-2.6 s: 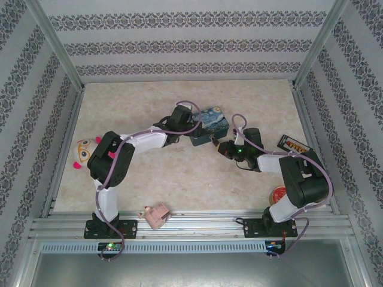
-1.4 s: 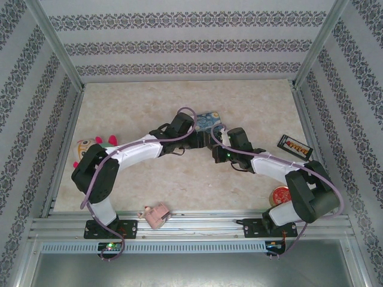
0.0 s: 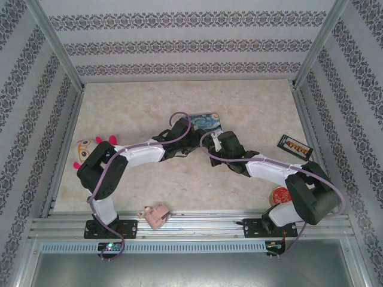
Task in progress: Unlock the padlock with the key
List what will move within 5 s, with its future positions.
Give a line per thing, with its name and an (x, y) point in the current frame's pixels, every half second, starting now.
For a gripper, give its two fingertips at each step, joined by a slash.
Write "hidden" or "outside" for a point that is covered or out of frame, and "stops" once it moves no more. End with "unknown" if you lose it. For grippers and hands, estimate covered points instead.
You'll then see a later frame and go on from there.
robot's left gripper: (196, 145)/(206, 138) (201, 144)/(209, 138) (202, 145)/(207, 141) (203, 143)/(204, 143) (201, 141)/(201, 140) (205, 146)/(206, 145) (193, 134)/(200, 129) (191, 139)/(204, 132) (189, 141)/(201, 136) (199, 143)/(207, 140) (202, 142)/(208, 140)
robot's right gripper: (211, 152)/(211, 152) (210, 152)/(210, 152) (208, 151)/(208, 151) (207, 151)/(208, 151) (205, 148)/(205, 148) (208, 141)/(209, 142) (214, 142)/(217, 142) (214, 146)/(220, 147) (217, 143)/(222, 145) (216, 141)/(218, 142) (212, 140)/(213, 141)

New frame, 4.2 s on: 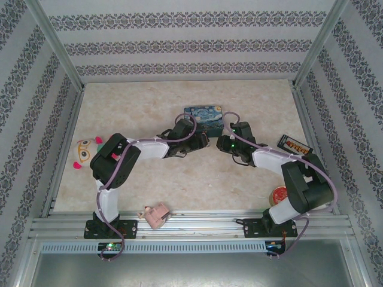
robot's left gripper: (194, 146)/(205, 142) (200, 142)/(209, 140) (204, 141)/(208, 140) (205, 141)/(207, 140) (206, 141)/(207, 141) (208, 143)/(208, 142) (208, 143)/(208, 143) (207, 142)/(207, 142) (206, 143)/(206, 143) (205, 142)/(205, 141) (202, 143)/(202, 143)
robot's right gripper: (219, 142)/(222, 143) (213, 140)/(215, 140) (211, 140)/(212, 140) (210, 139)/(211, 139) (217, 141)/(218, 142) (218, 148)/(219, 149) (214, 148)/(214, 148) (212, 145)/(212, 146) (212, 144)/(213, 144) (216, 154)/(222, 154) (206, 151)/(214, 148)

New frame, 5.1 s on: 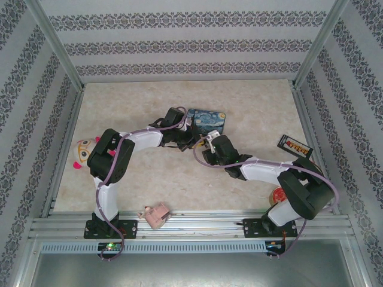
small black padlock: (204, 142) hidden hidden hidden hidden hidden (207, 140) (205, 139) (209, 137) (215, 136) (213, 138)
robot's left gripper: (202, 143)/(202, 143) (202, 143)/(203, 143) (202, 144)/(203, 143) (205, 141)/(205, 141) (202, 144)/(206, 140) (195, 136)/(203, 130) (181, 125)/(200, 121) (179, 122)/(194, 122) (184, 128)/(191, 128) (189, 139)/(195, 138) (190, 140)/(196, 139)
robot's right gripper: (206, 151)/(214, 148) (204, 150)/(211, 146) (204, 147)/(207, 146) (205, 146)/(206, 146) (206, 146)/(207, 146) (205, 146)/(207, 146) (206, 146)/(208, 146) (207, 145)/(208, 146) (212, 143)/(214, 144) (219, 142)/(220, 142) (214, 146)/(216, 147)

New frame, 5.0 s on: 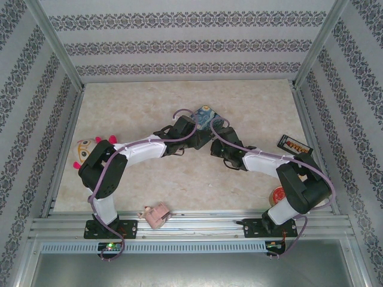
blue Starry Night tin box: (202, 127) (202, 126) (198, 124) (196, 122) (196, 122) (195, 121) (194, 120) (194, 119) stops
small black padlock: (213, 138) hidden hidden hidden hidden (212, 129) (212, 128) (210, 128) stops
robot's left gripper: (190, 140)/(196, 139) (192, 141)/(198, 140) (192, 143)/(197, 143) (180, 139)/(197, 137) (175, 127)/(195, 127) (178, 126)/(189, 127) (178, 126)/(188, 127) (179, 126)/(188, 127) (177, 126)/(185, 127) stops
robot's right gripper: (214, 146)/(216, 147) (214, 144)/(216, 145) (216, 137)/(218, 138) (213, 136)/(215, 136) (213, 134)/(215, 134) (214, 134)/(216, 134) (212, 133)/(214, 133) (210, 130)/(212, 131) (215, 135)/(220, 136) (208, 131)/(217, 132) (207, 129)/(215, 130)

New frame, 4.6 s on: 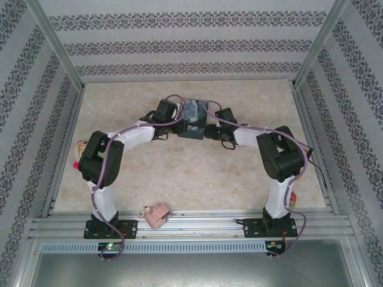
small black padlock: (208, 129) (207, 127) (207, 125) (208, 124) (209, 123) (211, 123) (223, 134) (228, 137) stops
small silver key: hidden hidden hidden hidden hidden (210, 130) (221, 139) (227, 143) stops
robot's left gripper: (176, 125)/(184, 126) (175, 125)/(183, 126) (174, 125)/(183, 125) (167, 125)/(185, 127) (171, 121)/(189, 122) (171, 122)/(188, 123) (166, 120)/(185, 121) (159, 135)/(177, 132) (173, 141)/(189, 137) (182, 139)/(193, 135) (181, 132)/(190, 129)
robot's right gripper: (208, 132)/(217, 133) (207, 129)/(213, 130) (209, 127)/(209, 127) (213, 130)/(213, 130) (211, 129)/(212, 129) (213, 125)/(213, 125) (226, 136)/(227, 137) (225, 127)/(235, 130) (202, 92)/(213, 93) (197, 101)/(205, 101) (210, 114)/(217, 116)

